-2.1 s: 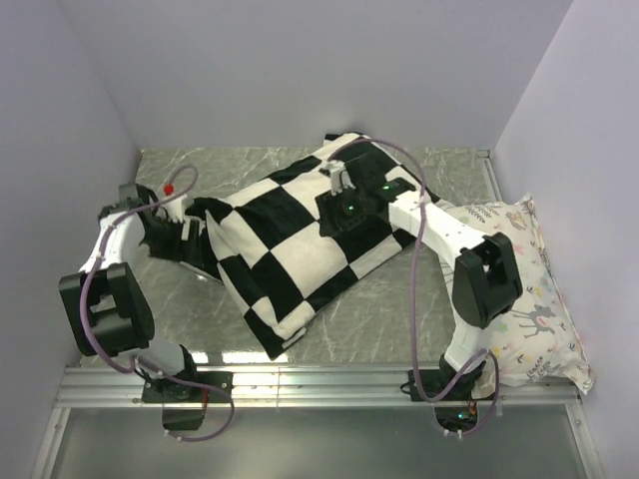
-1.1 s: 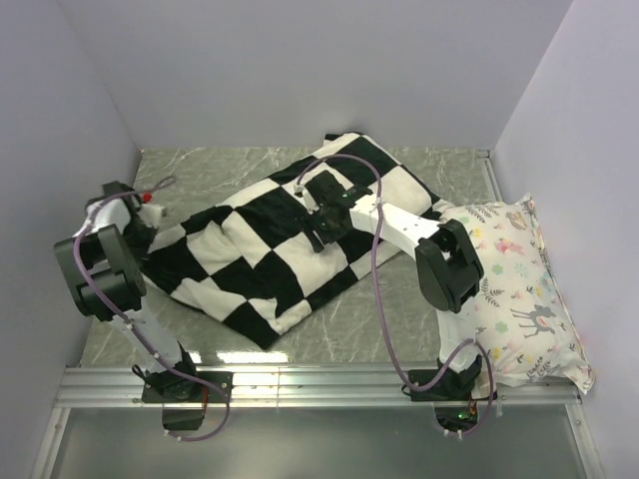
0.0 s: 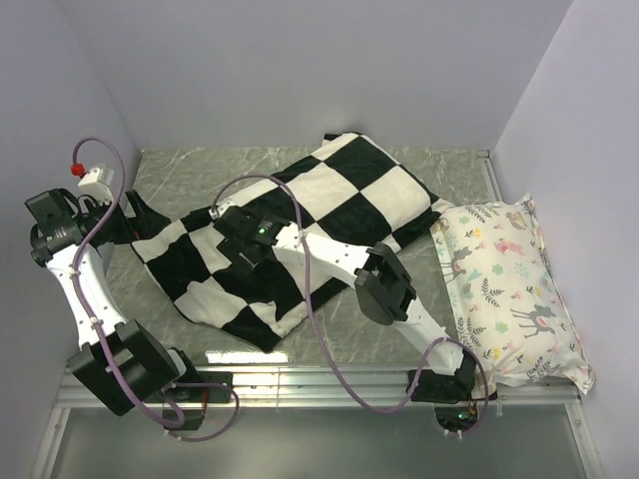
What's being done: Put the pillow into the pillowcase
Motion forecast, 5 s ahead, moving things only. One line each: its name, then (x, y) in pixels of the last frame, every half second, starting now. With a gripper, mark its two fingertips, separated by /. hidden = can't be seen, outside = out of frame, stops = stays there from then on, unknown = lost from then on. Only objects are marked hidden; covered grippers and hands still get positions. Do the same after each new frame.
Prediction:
black-and-white checkered pillowcase with pillow inside: (293, 237) (293, 237) (294, 237) (299, 232) (303, 231) (305, 230) (304, 231) (307, 229) (306, 233) (306, 233) (308, 227)
robot's left gripper: (142, 223)/(169, 219) (149, 226)/(173, 221) (153, 231)/(178, 228) (187, 245)/(207, 239) (224, 252)/(246, 243) (234, 244)/(249, 238) (205, 241)/(205, 241) (239, 220)/(239, 220) (245, 224)/(245, 224) (240, 221)/(240, 221) (250, 207)/(250, 207)
robot's right gripper: (250, 262)/(272, 239) (253, 269)/(273, 245) (269, 254)/(270, 252) (271, 240)/(272, 239) (268, 234)/(270, 234) (270, 232)/(272, 232) (275, 236)/(277, 236) (262, 252)/(263, 251) (277, 254)/(289, 248) (281, 283)/(281, 283) (277, 277)/(277, 277)

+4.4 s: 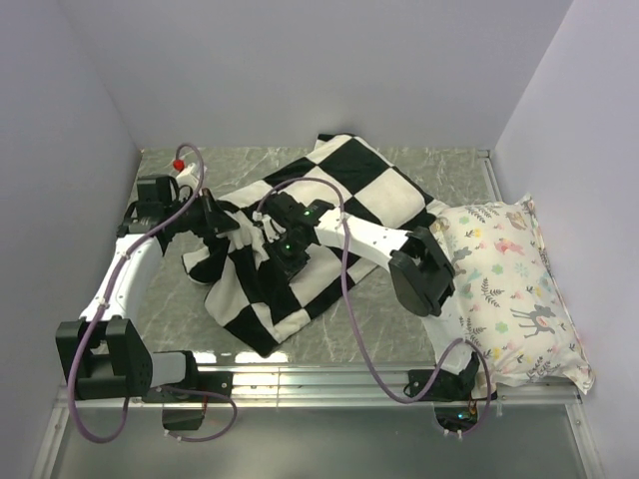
black-and-white checkered pillowcase with pillow inside: (306, 234) (307, 228) (309, 223) (310, 220) (310, 220) (310, 221) (310, 221) (311, 218) (306, 208) (301, 203) (298, 202)
robot's left gripper: (239, 224)/(239, 224) (247, 206)/(247, 206) (267, 198)/(267, 198) (262, 180)/(276, 182) (229, 242)/(241, 248) (244, 257)/(261, 265) (258, 261)/(259, 262) (281, 254)/(281, 254) (274, 235)/(274, 235) (196, 197)/(220, 205) (167, 257)/(191, 264)
robot's right gripper: (281, 285)/(283, 283) (278, 281)/(278, 281) (287, 247)/(298, 246) (348, 230)/(362, 227) (360, 236)/(373, 230) (359, 239)/(371, 233) (359, 240)/(370, 235) (353, 248)/(361, 243) (342, 264)/(350, 260) (332, 248)/(350, 237) (415, 252)/(436, 237)

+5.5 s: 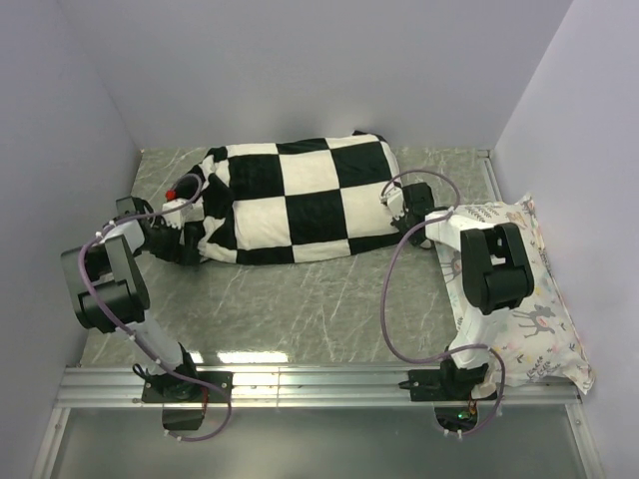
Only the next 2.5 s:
black-and-white checkered pillowcase with pillow inside: (298, 202) (298, 182) (298, 207) (298, 234) (296, 231) (292, 231)
robot's left gripper: (179, 253)/(199, 260) (150, 203)/(150, 203) (96, 140)/(96, 140) (140, 123)/(161, 125) (149, 185)/(181, 187) (173, 226)/(201, 227)
robot's right gripper: (418, 238)/(418, 238) (432, 190)/(432, 190) (481, 128)/(481, 128) (417, 140)/(446, 134) (418, 204)/(447, 195) (388, 260)/(410, 254)

